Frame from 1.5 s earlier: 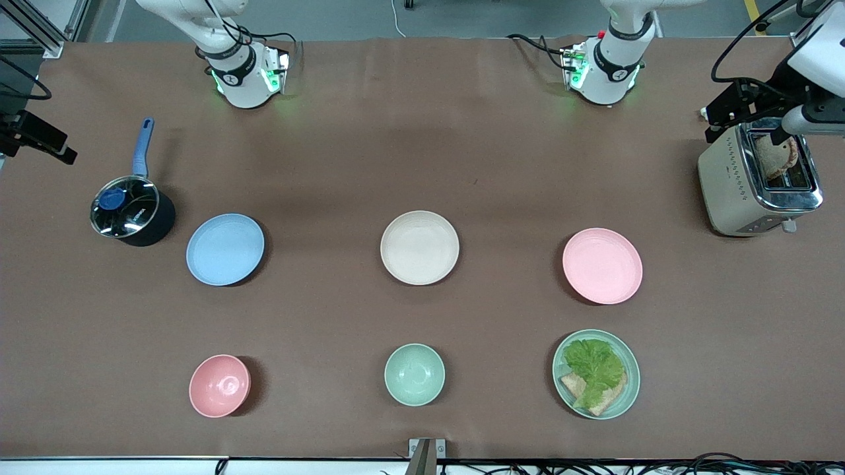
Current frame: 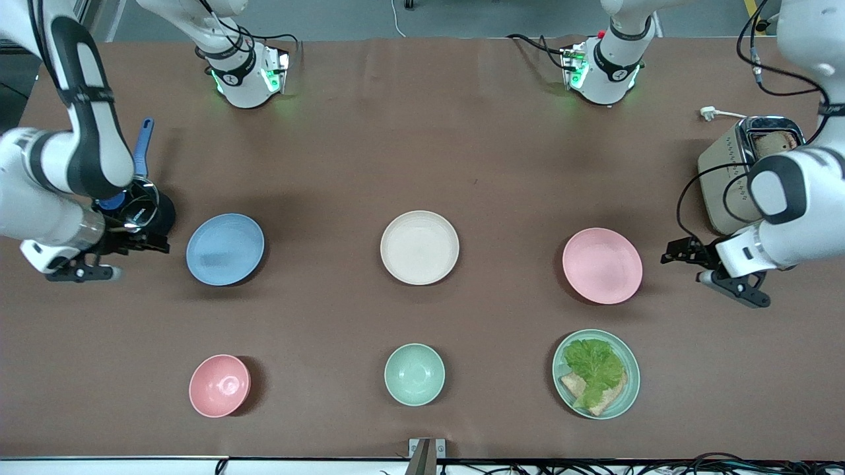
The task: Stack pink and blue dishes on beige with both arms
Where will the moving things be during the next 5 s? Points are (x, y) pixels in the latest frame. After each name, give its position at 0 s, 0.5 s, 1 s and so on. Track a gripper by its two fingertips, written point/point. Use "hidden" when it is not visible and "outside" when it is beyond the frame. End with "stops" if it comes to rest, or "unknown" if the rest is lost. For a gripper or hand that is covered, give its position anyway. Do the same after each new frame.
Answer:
pink plate: (602, 265) (602, 265) (601, 266) (584, 268) (521, 247) (453, 229) (434, 235) stops
blue plate: (224, 249) (224, 249) (225, 249) (228, 249) (221, 257) (210, 265) (276, 266) (353, 245) (402, 228) (425, 222) (424, 229)
robot's left gripper: (664, 261)/(696, 277) (640, 271)/(659, 281) (633, 277)/(641, 281) (626, 284)/(628, 285) (557, 255)/(559, 256) (488, 231)/(490, 232) (469, 238)/(473, 238) (477, 259)/(507, 259) (595, 260)/(644, 258) (683, 222)/(743, 226) (705, 196)/(769, 202)
robot's right gripper: (129, 252)/(167, 250) (173, 261)/(200, 253) (185, 258)/(208, 251) (198, 253)/(203, 252) (186, 259)/(188, 258) (173, 260)/(174, 260) (240, 259)/(242, 260) (312, 237)/(314, 237) (375, 210)/(377, 211) (392, 214)/(394, 214) (390, 218)/(393, 219)

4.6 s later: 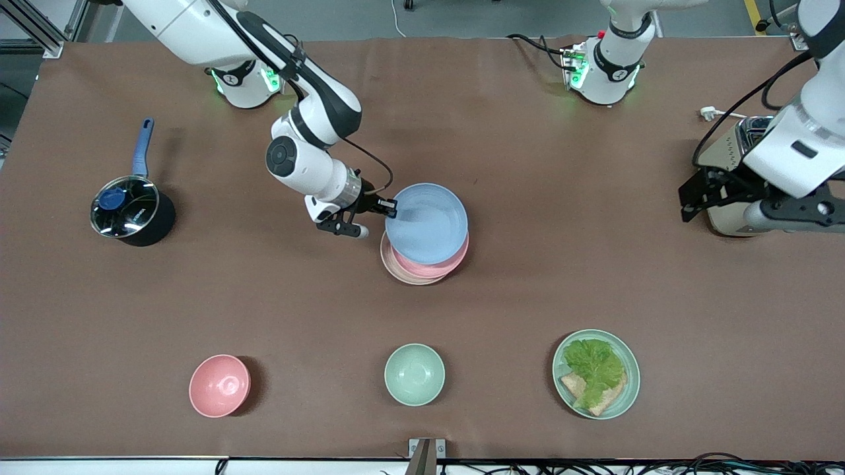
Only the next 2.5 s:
robot's left gripper: (687, 217)/(748, 221) (705, 194)/(770, 201) (719, 181)/(784, 188) (704, 159)/(765, 162) (696, 155)/(754, 155) (702, 155)/(761, 155)
robot's right gripper: (392, 214)/(394, 215) (388, 219)/(393, 220) (360, 228)/(385, 233) (225, 228)/(263, 239) (54, 207)/(100, 217) (7, 158)/(60, 168)

